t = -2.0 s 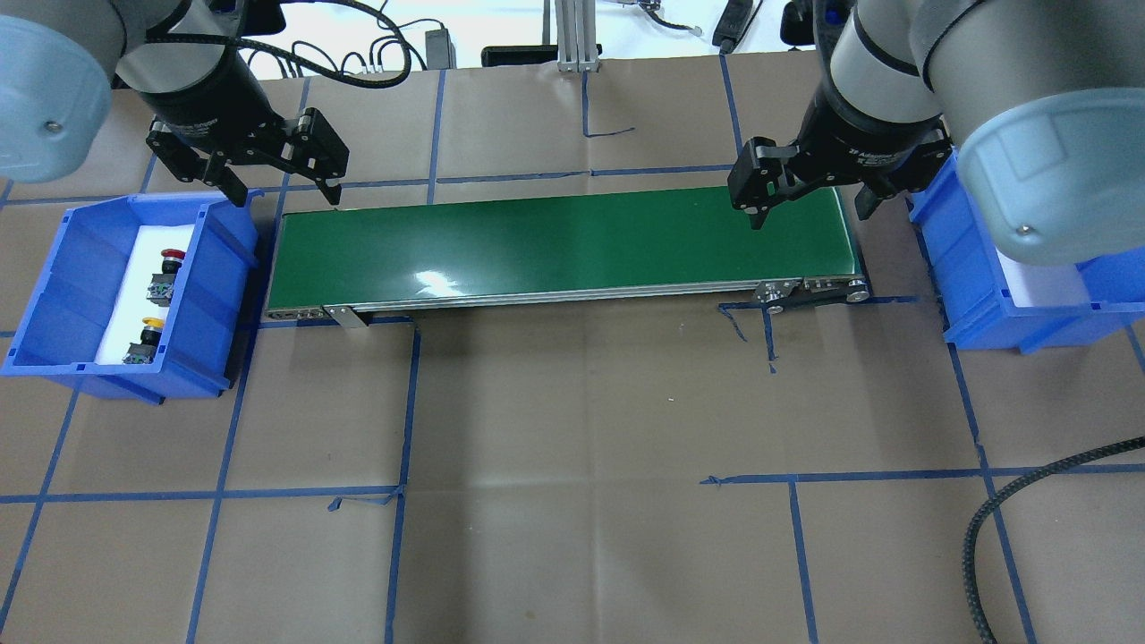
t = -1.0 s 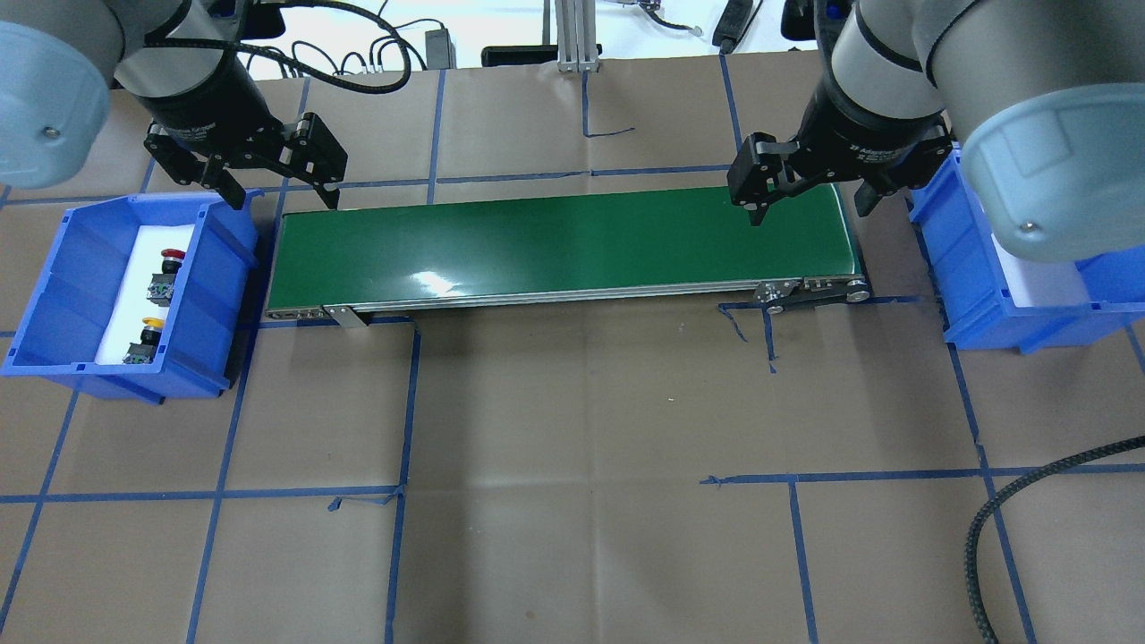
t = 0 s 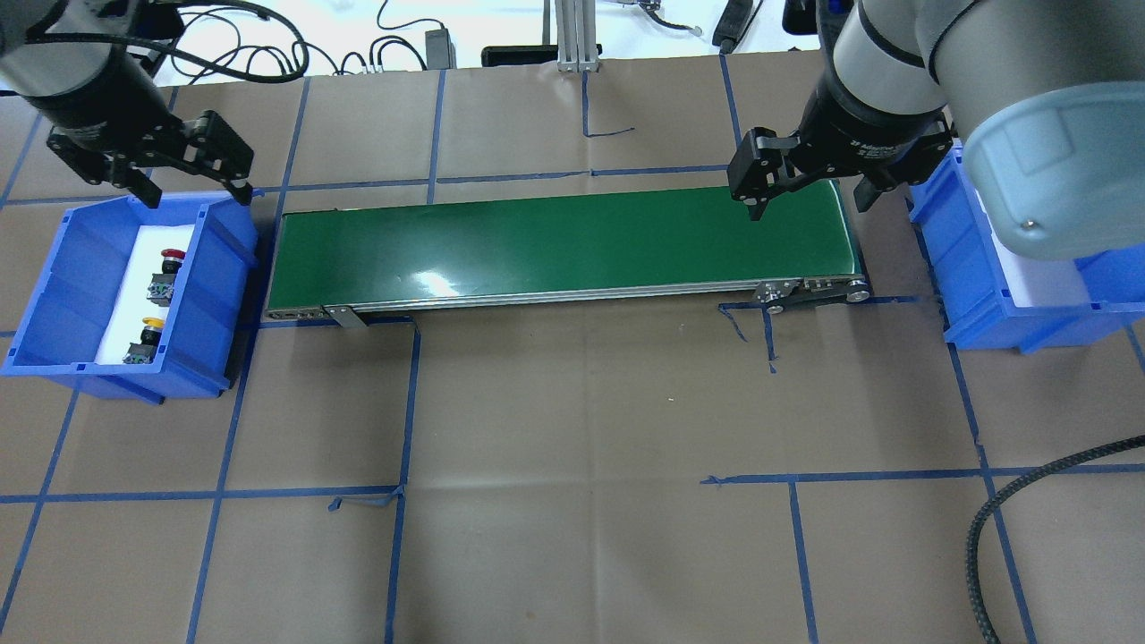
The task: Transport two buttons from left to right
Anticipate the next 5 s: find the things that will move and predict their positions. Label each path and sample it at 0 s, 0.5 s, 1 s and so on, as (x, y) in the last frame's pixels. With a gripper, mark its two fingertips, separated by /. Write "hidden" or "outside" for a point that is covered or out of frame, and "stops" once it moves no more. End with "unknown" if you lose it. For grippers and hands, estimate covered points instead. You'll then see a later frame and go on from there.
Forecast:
robot's left gripper: (145, 203)/(228, 200) (15, 239)/(95, 237) outside/(60, 288) (15, 298)/(86, 299) (58, 317)/(126, 318) (75, 324)/(140, 325) (97, 335)/(159, 336) (112, 344)/(173, 345) (123, 346)/(172, 347) (133, 344)/(163, 344) (122, 329)/(148, 330)

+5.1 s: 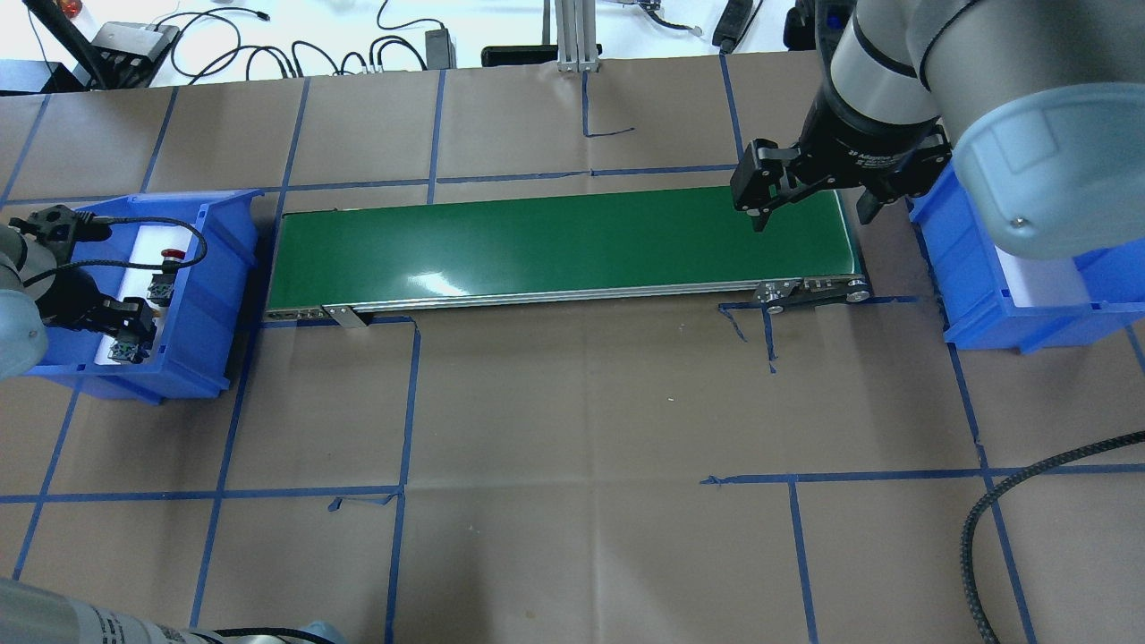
yellow push button: (131, 336) (99, 311) (67, 286) (149, 248) (286, 226) (335, 226) (357, 235) (378, 242) (398, 244) (416, 245) (432, 243)
robot's left gripper: (116, 323)/(143, 324) (73, 295)/(102, 295) (43, 276)/(73, 275) (139, 240)/(170, 237) (280, 215)/(309, 212) (346, 228)/(374, 225) (361, 237)/(387, 233) (355, 236)/(392, 231) (317, 212)/(385, 201) (275, 194)/(354, 182) (202, 191)/(282, 181)

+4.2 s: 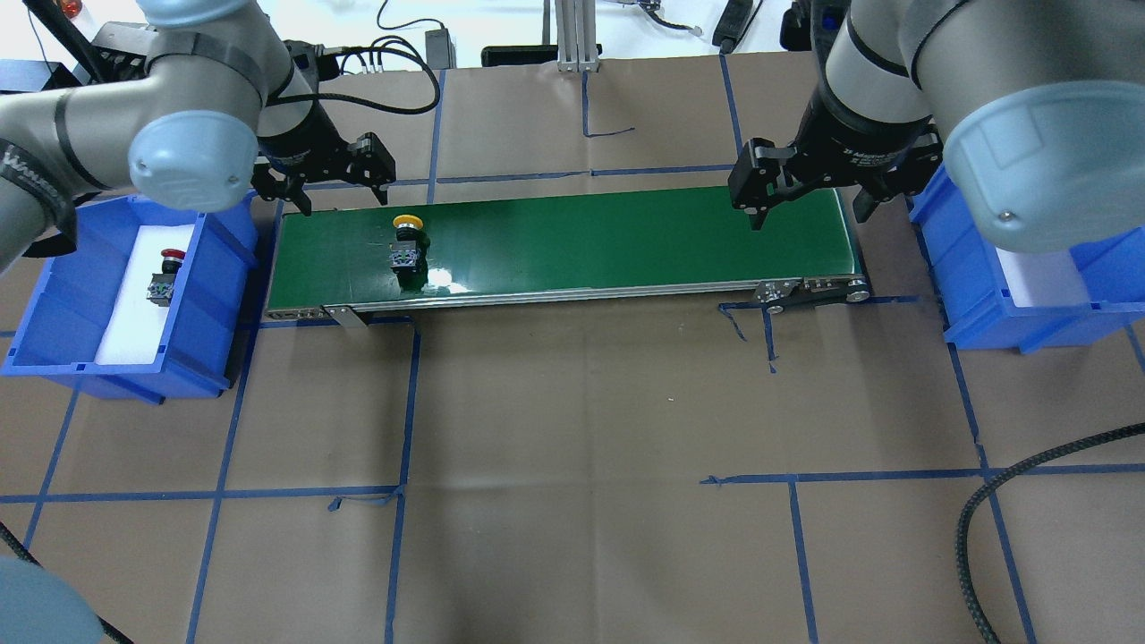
yellow push button: (408, 245) (424, 244) (440, 243) (456, 242) (475, 240) (493, 238) (511, 238) (526, 238) (540, 237) (550, 236) (569, 234)
robot's left gripper: (298, 202)/(371, 192) (255, 192)/(336, 180) (143, 195)/(224, 187) (39, 226)/(119, 225) (8, 245)/(85, 244) (32, 247)/(103, 247) (77, 262)/(142, 261) (115, 277)/(176, 277) (126, 280)/(185, 280) (141, 281)/(181, 281) (151, 271)/(178, 270)

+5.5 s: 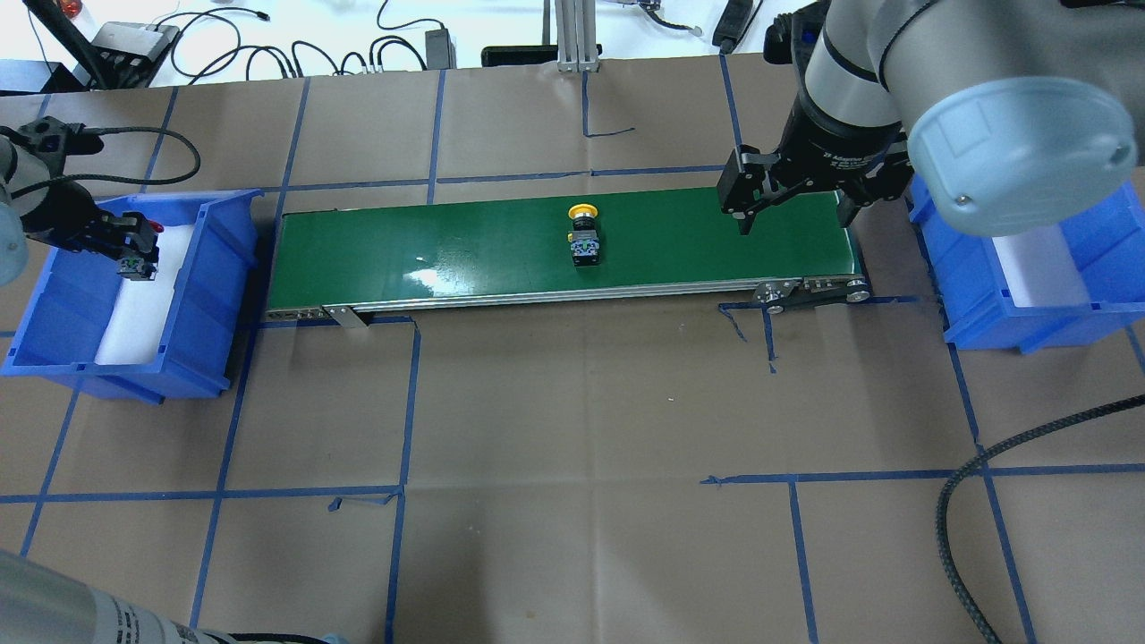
yellow push button: (585, 234) (599, 233) (611, 233) (626, 231) (645, 230) (660, 229) (674, 229) (693, 227) (709, 226) (734, 224) (788, 189)
red push button: (141, 250) (105, 226) (108, 212) (207, 202) (291, 219) (329, 244) (344, 254) (360, 252) (376, 251) (393, 250) (406, 249)
robot's left gripper: (122, 253)/(150, 252) (70, 224)/(101, 222) (106, 212)/(137, 209) (220, 199)/(252, 194) (296, 224)/(327, 218) (312, 249)/(342, 245) (302, 246)/(348, 239) (262, 210)/(332, 200) (245, 186)/(325, 178) stops
robot's right gripper: (746, 224)/(837, 218) (730, 205)/(814, 200) (715, 199)/(790, 194) (706, 198)/(777, 194) (700, 198)/(768, 194) (687, 199)/(752, 197) (680, 208)/(744, 206) (681, 221)/(745, 219) (685, 228)/(746, 226) (721, 229)/(751, 227) (793, 181)/(823, 179)

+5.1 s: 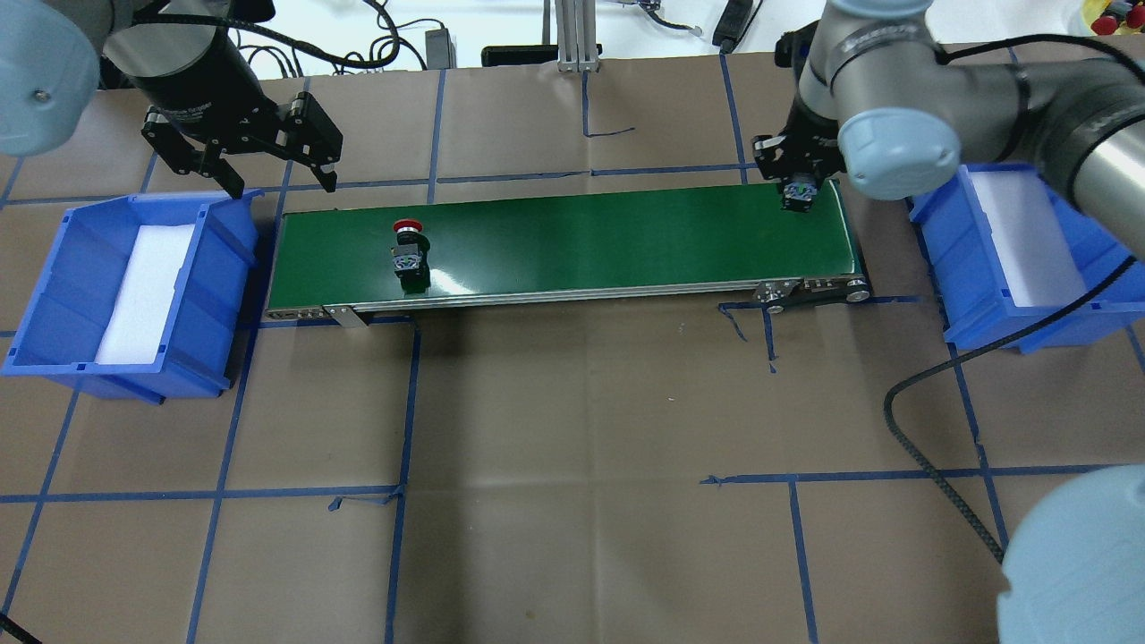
yellow push button: (798, 182) (964, 171) (1070, 180) (1041, 237) (1024, 263) (1018, 273) stops
red push button: (408, 249) (425, 248) (442, 246) (458, 245) (472, 245) (489, 243) (506, 243) (523, 242) (539, 241) (556, 240) (568, 240)
robot's right gripper: (819, 170)/(850, 167) (1004, 130)/(1037, 121) (1050, 191)/(1079, 182) (1026, 247)/(1053, 238) (1007, 274)/(1032, 266) (1001, 281)/(1028, 272) (1000, 268)/(1062, 249) (1030, 234)/(1099, 216) (1008, 167)/(1088, 161) (872, 150)/(954, 147) (774, 165)/(858, 160)

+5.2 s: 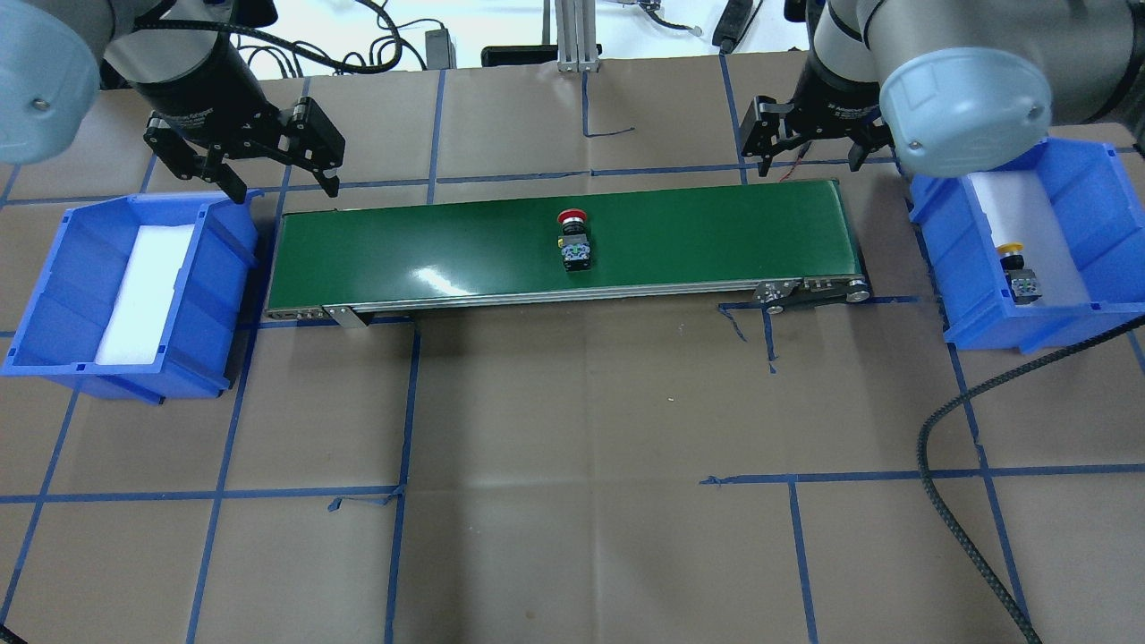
red push button: (574, 240) (592, 238) (610, 236) (626, 236) (643, 234) (659, 234) (674, 233) (691, 233) (705, 231) (731, 222) (775, 191)
robot's right gripper: (763, 168)/(846, 164) (759, 171)/(842, 167) (758, 171)/(841, 167) (757, 162)/(839, 157) (746, 177)/(825, 174) (722, 205)/(794, 208) (688, 211)/(756, 211) (680, 220)/(745, 220) (680, 233)/(743, 233) (700, 238)/(742, 238) (771, 191)/(802, 189)

